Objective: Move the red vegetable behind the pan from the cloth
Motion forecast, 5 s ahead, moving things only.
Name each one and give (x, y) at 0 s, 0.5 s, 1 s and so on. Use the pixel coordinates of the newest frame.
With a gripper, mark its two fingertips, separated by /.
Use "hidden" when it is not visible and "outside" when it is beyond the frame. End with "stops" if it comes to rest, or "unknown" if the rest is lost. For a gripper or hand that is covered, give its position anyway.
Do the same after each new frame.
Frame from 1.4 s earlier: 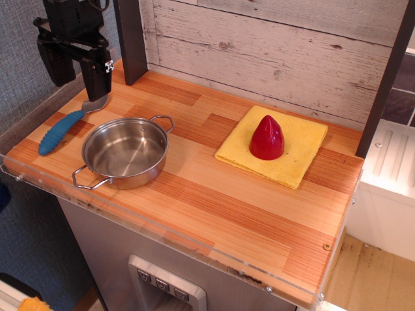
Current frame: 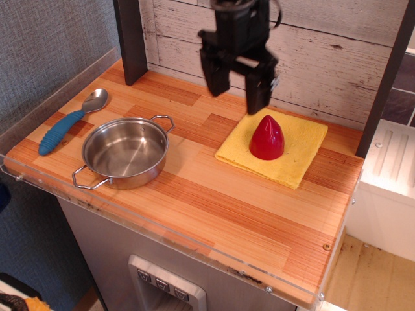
red cone-shaped vegetable: (267, 139) (267, 140) (269, 142) (274, 144) (239, 98) (177, 75) (153, 83) (147, 94) stops
yellow cloth: (272, 146) (273, 146) (275, 147) (280, 149) stops
black robot gripper: (220, 92)/(257, 111) (238, 104)/(274, 122) (251, 134)/(285, 157) (255, 138)/(281, 157) (217, 96)/(242, 108) (156, 76)/(181, 85) (134, 84)/(157, 93) (126, 92)/(155, 102) (112, 76)/(142, 89) (102, 76)/(133, 90) (95, 90)/(129, 104)

